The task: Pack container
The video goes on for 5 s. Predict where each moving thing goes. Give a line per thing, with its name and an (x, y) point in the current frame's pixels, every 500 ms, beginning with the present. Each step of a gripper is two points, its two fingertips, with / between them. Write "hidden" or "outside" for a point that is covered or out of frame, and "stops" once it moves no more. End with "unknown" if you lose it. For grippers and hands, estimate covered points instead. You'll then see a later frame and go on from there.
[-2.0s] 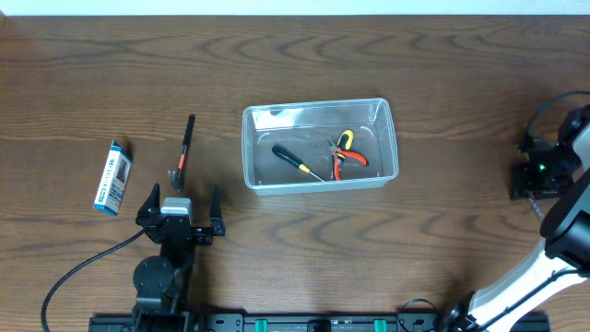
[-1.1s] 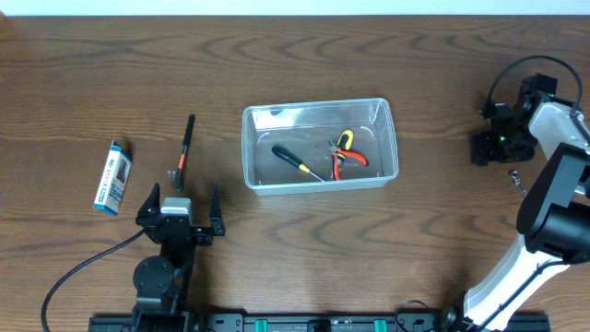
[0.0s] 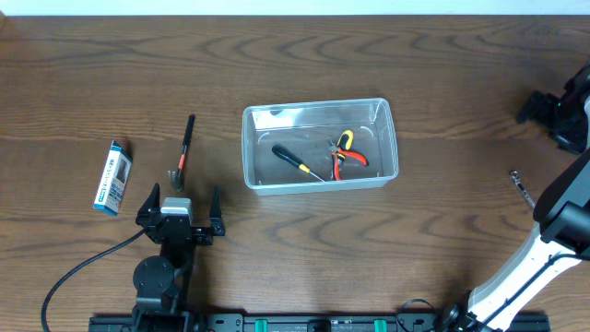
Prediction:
robot's right gripper: (521, 119)/(558, 143) (520, 127)/(538, 166) (553, 183)/(550, 214) (578, 198)/(566, 225) (577, 222)/(559, 245) (572, 195)/(560, 225) (536, 156)/(548, 190) (494, 163)/(535, 170) (488, 169)/(529, 168) (509, 180)/(536, 182) (501, 179)/(524, 181)

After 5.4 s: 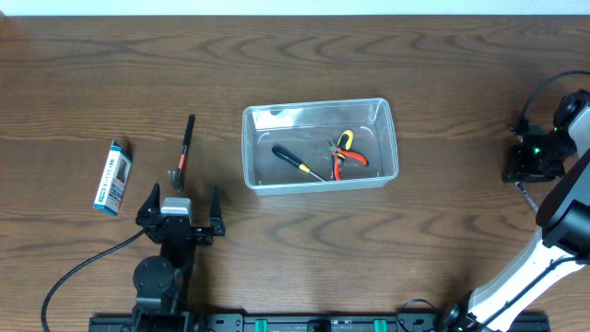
silver wrench: (532, 204) (531, 204) (513, 202) (496, 174) (478, 145) (466, 133) (464, 144) (463, 149) stops
robot's right gripper: (505, 179)/(520, 180) (509, 179)/(517, 179) (502, 171)/(506, 171) (485, 148)/(489, 148) (466, 100)/(470, 99) (463, 100)/(467, 99) (453, 117)/(457, 116) (450, 122)/(454, 121) (440, 126)/(463, 122) (444, 146)/(465, 142) (451, 150)/(475, 147)

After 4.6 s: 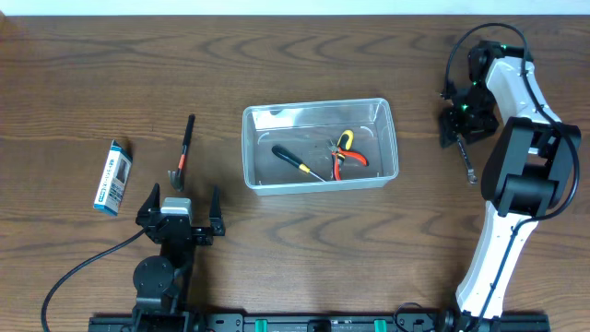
silver wrench: (463, 149) (463, 149) (463, 149) (463, 149) (463, 149) (463, 149) (463, 149) (463, 149) (462, 150) (469, 132) (432, 96)
robot's right gripper: (445, 146)/(467, 143) (451, 150)/(476, 147) (456, 132)/(484, 127) (453, 165)/(481, 161) (451, 158)/(482, 154) (451, 155)/(480, 151) (453, 156)/(471, 153) (458, 155)/(466, 154) (462, 154)/(463, 154) (468, 136)/(469, 136) (445, 91)/(447, 91)

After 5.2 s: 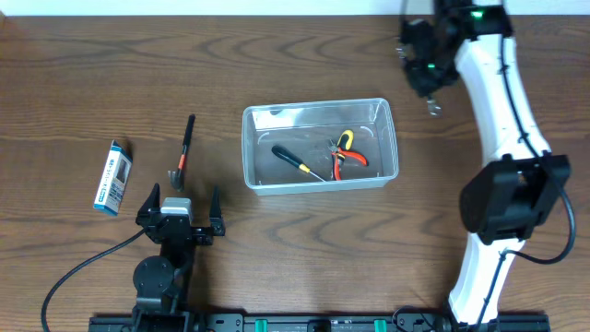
silver wrench: (418, 81) (336, 101) (319, 128) (321, 155) (321, 168) stops
robot's left gripper: (164, 185)/(214, 188) (164, 185)/(214, 188) (164, 185)/(214, 188) (164, 185)/(214, 188) (164, 185)/(214, 188) (164, 185)/(214, 188) (164, 185)/(214, 188) (164, 185)/(214, 188) (159, 184)/(210, 186) (146, 126)/(202, 133) (143, 116)/(201, 127)
robot's right gripper: (415, 84)/(416, 83) (330, 106)/(330, 104) (319, 127)/(320, 126) (326, 160)/(326, 158) (316, 163)/(330, 134) (357, 71)/(399, 51) (466, 65)/(519, 66) (471, 67)/(525, 69) stops

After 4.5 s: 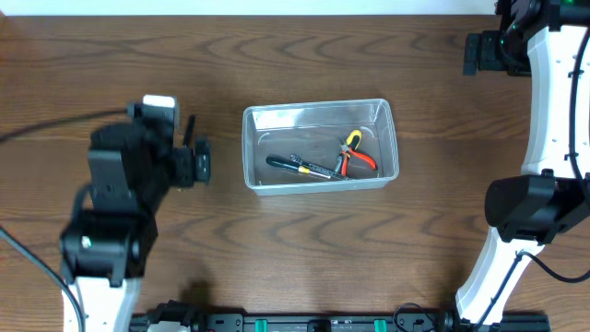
robot's left gripper: (146, 126)/(202, 133) (143, 116)/(201, 127) (130, 135)/(181, 133) (145, 147)/(184, 148) (148, 148)/(184, 150) (156, 159)/(191, 161) (161, 166)/(194, 168) (167, 175)/(197, 178) (170, 176)/(193, 178) (172, 181)/(194, 184) (174, 183)/(193, 185)

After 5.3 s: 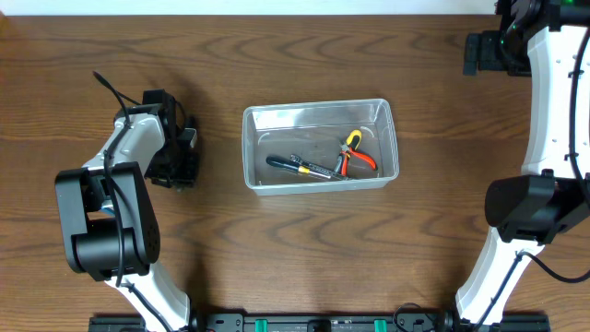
robot's left gripper: (177, 182)/(190, 184) (177, 181)/(189, 182) (179, 181)/(188, 182) (176, 173)/(185, 174) (167, 162)/(182, 164) (167, 165)/(182, 167) (171, 175)/(185, 178) (173, 176)/(184, 177) (175, 183)/(186, 185) (180, 185)/(181, 185) (180, 180)/(180, 180)

